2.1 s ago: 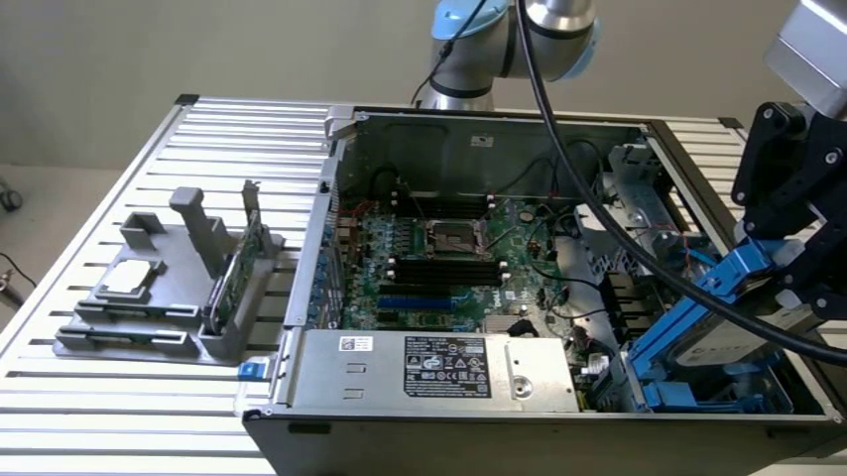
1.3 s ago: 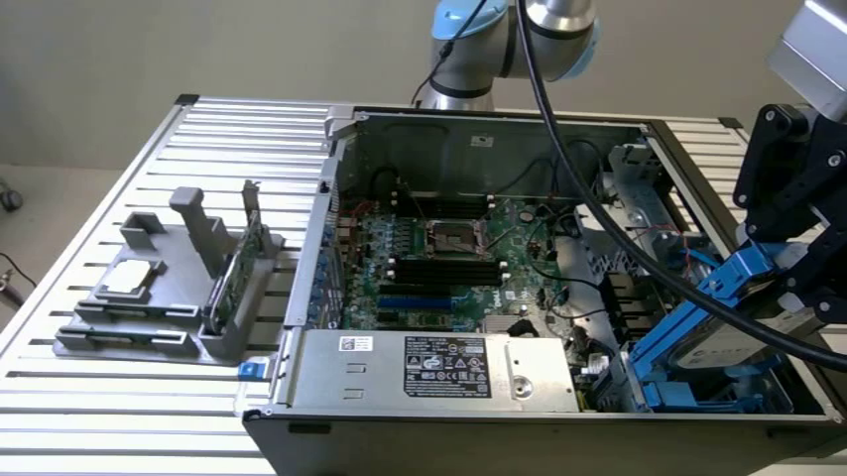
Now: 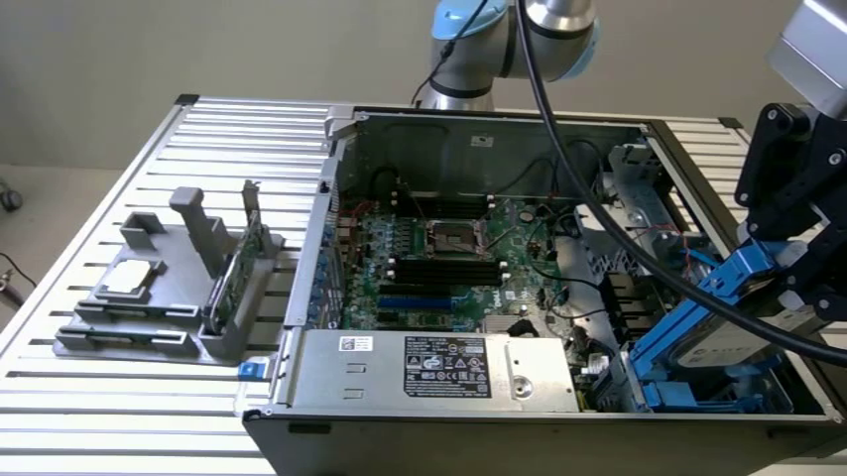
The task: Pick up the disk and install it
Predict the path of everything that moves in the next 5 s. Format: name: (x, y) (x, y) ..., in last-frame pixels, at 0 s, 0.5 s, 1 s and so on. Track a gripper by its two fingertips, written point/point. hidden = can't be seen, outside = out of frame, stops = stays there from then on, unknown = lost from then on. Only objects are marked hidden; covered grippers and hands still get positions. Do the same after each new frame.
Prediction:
hard drive in blue caddy: (727, 325) (727, 326) (726, 327) (725, 329) (724, 330) (716, 338) (697, 358) (680, 376) (674, 383) stops
gripper: (734, 285)/(754, 317) (734, 286)/(753, 318) (733, 287)/(751, 318) (732, 287)/(750, 319) (730, 289)/(748, 320) (728, 290)/(746, 322) (724, 282)/(752, 332) (723, 282)/(752, 333) (722, 283)/(751, 334) (722, 289)/(744, 329) (729, 306)/(737, 320)

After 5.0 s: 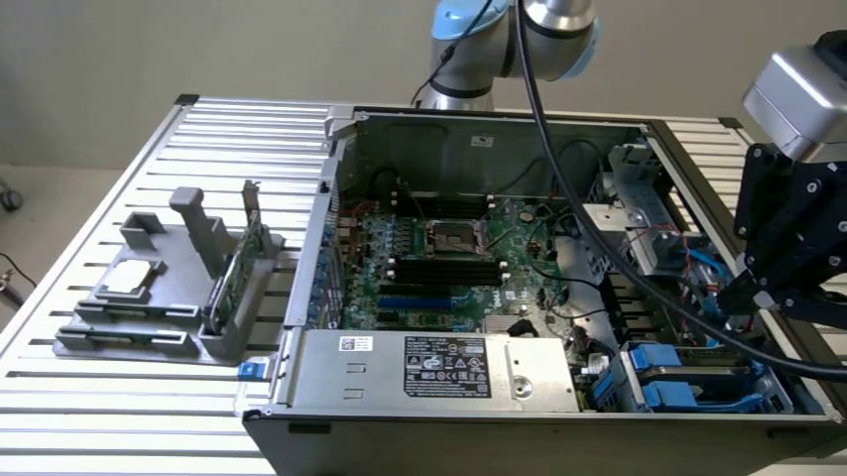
gripper: (729, 306)/(737, 320) (729, 318)/(729, 318) (722, 323)/(722, 324) (715, 329)/(716, 329) (710, 335)/(711, 335) (705, 341)/(706, 341) (701, 346)/(701, 347) (699, 352)/(699, 352) (699, 357)/(699, 357) (694, 361)/(695, 362) (690, 365)/(690, 366)

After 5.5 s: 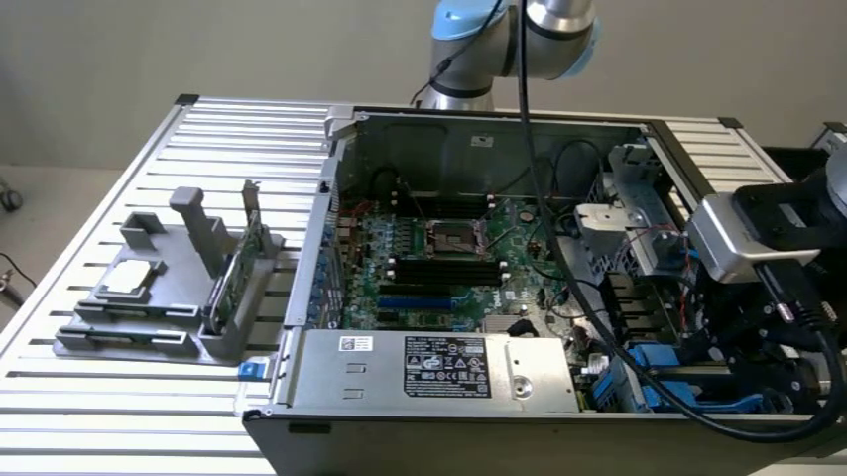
gripper: (694, 360)/(694, 361) (708, 347)/(708, 348) (713, 338)/(713, 339) (713, 337)/(713, 338) (713, 337)/(713, 338) (713, 337)/(713, 338) (713, 337)/(714, 339) (709, 329)/(718, 347) (711, 329)/(719, 347) stops

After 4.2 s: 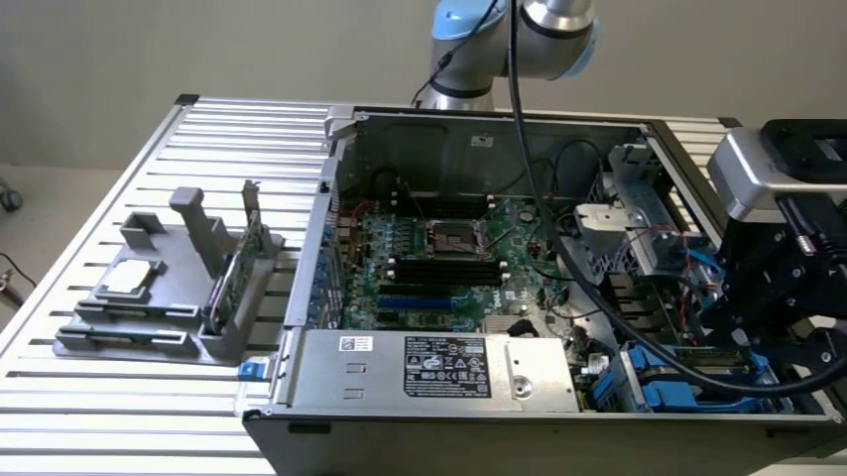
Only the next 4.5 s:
gripper: (712, 329)/(719, 347) (715, 330)/(720, 348) (717, 330)/(721, 348) (718, 330)/(721, 348) (719, 331)/(720, 348) (721, 331)/(721, 348) (724, 332)/(722, 348) (727, 334)/(723, 349) (730, 335)/(724, 349) (733, 337)/(726, 350)

